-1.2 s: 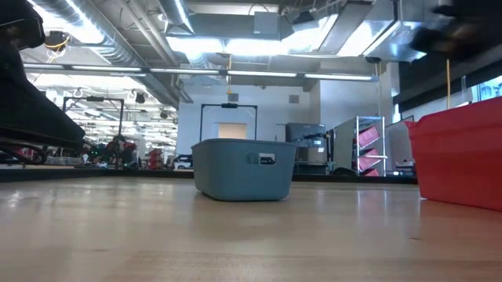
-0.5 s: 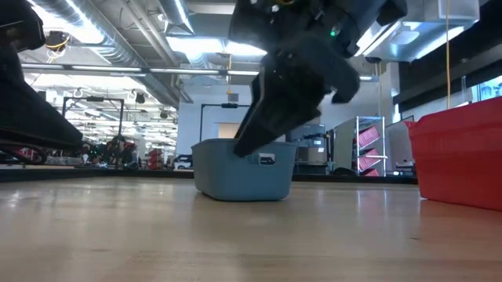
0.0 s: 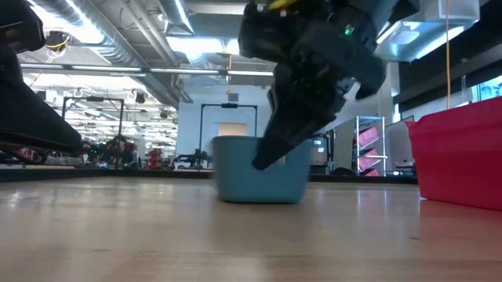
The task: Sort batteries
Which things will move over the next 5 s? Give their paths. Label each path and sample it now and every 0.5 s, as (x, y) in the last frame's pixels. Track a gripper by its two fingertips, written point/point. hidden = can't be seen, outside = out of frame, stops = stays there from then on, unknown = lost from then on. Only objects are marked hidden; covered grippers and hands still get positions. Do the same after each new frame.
grey plastic bin: (261, 170) (384, 176) (472, 179) (491, 179) (486, 179) stops
robot's left gripper: (81, 146)/(82, 139) (81, 146)/(81, 140) (81, 146)/(82, 140) (81, 146)/(82, 139) (82, 146)/(82, 140) (108, 147)/(112, 142) (184, 111)/(186, 111) (155, 68)/(155, 68) (149, 55)/(149, 55) (136, 65)/(136, 65) (137, 80)/(137, 80)
robot's right gripper: (262, 167)/(261, 167) (381, 176)/(380, 176) outside outside outside (455, 24)/(451, 29) (350, 47)/(350, 47) (397, 18)/(396, 19) (429, 25)/(428, 26) (403, 65)/(403, 66) (395, 82)/(394, 82)

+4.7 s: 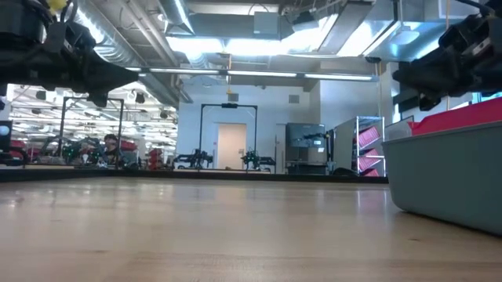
robot's left gripper: (136, 77)/(136, 77) (137, 81)/(137, 81) (119, 60)/(119, 60) (113, 56)/(113, 56) (121, 71)/(121, 71) stops
robot's right gripper: (393, 80)/(393, 80) (394, 82)/(394, 82) (394, 82)/(394, 82) (395, 81)/(394, 82) (395, 82)/(394, 82) (395, 76)/(395, 77) (395, 76)/(395, 77) (399, 73)/(399, 74) stops

